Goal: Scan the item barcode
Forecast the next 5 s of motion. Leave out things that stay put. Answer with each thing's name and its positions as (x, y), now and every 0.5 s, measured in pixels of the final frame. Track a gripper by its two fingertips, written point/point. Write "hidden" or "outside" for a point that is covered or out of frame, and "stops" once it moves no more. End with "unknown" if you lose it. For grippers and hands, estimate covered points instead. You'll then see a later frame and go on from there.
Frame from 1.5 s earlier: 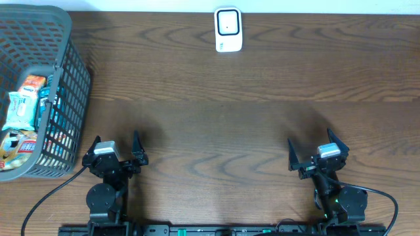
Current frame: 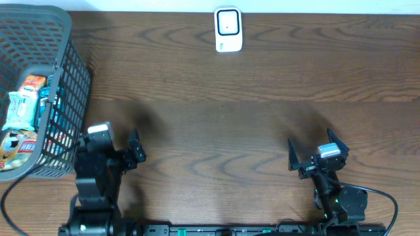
robot's left gripper: (100, 135)/(135, 129) (123, 124)/(156, 125) (105, 100)/(143, 99) (96, 86)/(136, 83) (30, 63)/(82, 49) outside outside/(5, 53) outside outside outside/(16, 105) (29, 158)/(42, 129)

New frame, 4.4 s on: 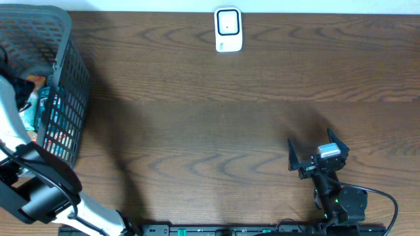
yellow snack bag: (31, 148) (31, 148) (26, 136) (11, 106) (72, 65) (228, 101) (220, 109) stops
robot's left gripper: (1, 129)/(18, 98) (24, 156)/(37, 126) (46, 153)/(50, 145) outside (135, 63)/(137, 63) (225, 106)/(227, 108) (209, 82)/(240, 91) outside/(46, 13) outside/(6, 59) (16, 89)/(47, 79) (42, 98)/(70, 93)

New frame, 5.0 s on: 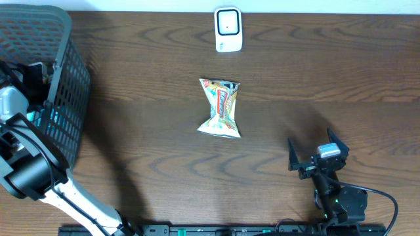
blue Listerine bottle: (51, 106) (50, 105) (50, 103) (15, 69) (44, 58) (136, 66) (219, 96) (258, 117) stops
robot's left gripper: (42, 98)/(70, 93) (47, 98)/(66, 94) (38, 94)/(59, 89) outside/(17, 53) outside/(32, 29) (131, 54)/(155, 63) (225, 83)/(241, 96) (256, 109)/(271, 120) (256, 83)/(281, 98) (130, 4)/(176, 10) outside

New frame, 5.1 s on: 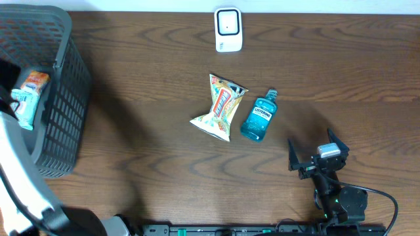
light blue wipes pack: (20, 109) (20, 109) (20, 109) (19, 108) (13, 102) (14, 18) (165, 100) (177, 155) stops
small orange tissue pack: (35, 83) (35, 83) (35, 83) (35, 81) (40, 79) (43, 79) (43, 79) (43, 79) (43, 79) hidden (43, 79)
robot's left gripper: outside (13, 131)/(28, 103) (19, 131)/(36, 105) (23, 122)/(31, 112) (22, 117)/(22, 116) (6, 23)/(7, 22) (152, 99)/(153, 99) (172, 122)/(173, 122) (162, 123)/(183, 124) (46, 26)/(96, 17) outside/(3, 52)

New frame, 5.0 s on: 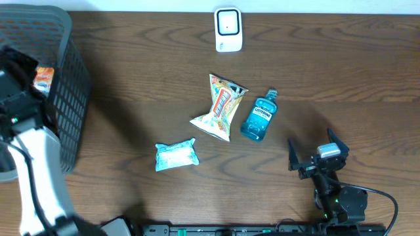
yellow snack bag: (220, 108) (220, 108) (220, 108) (220, 108) (220, 108) (220, 108) (220, 108) (220, 108) (220, 108) (237, 113) (247, 119)
blue Listerine bottle: (260, 116) (260, 116) (260, 116) (260, 116) (260, 116) (260, 116) (260, 116) (260, 116) (260, 116) (265, 117) (275, 117)
small orange tissue pack: (43, 79) (43, 79) (43, 79) (44, 79) (43, 79) (41, 79) hidden (174, 98) (186, 105) hidden (228, 132)
robot's left gripper: outside/(5, 54) (16, 77)/(36, 56) (19, 85)/(49, 74) (26, 87)/(55, 77) (36, 83)/(47, 79) (10, 64)/(19, 60) (54, 37)/(64, 36) (170, 101)/(177, 101) (183, 109)/(190, 108) (220, 114)/(226, 115) (221, 116)/(248, 124)

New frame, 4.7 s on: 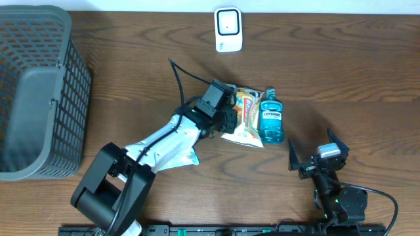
robot's left gripper: (229, 116)/(236, 118) (216, 111)/(244, 119) (175, 29)/(223, 46) (127, 35)/(180, 52) (119, 51)/(169, 70) (27, 99)/(100, 104) (23, 167)/(99, 172) (0, 228)/(85, 223) outside/(82, 226) (13, 206)/(93, 204) (88, 141)/(135, 148)
robot's right gripper: (289, 139)/(325, 129) (289, 139)/(325, 129) (289, 139)/(325, 129) (289, 139)/(325, 129) (289, 139)/(325, 129) (289, 139)/(325, 129) (263, 164)/(277, 149) (261, 176)/(266, 160) (267, 156)/(277, 152) (273, 109)/(301, 108) (222, 114)/(254, 104)

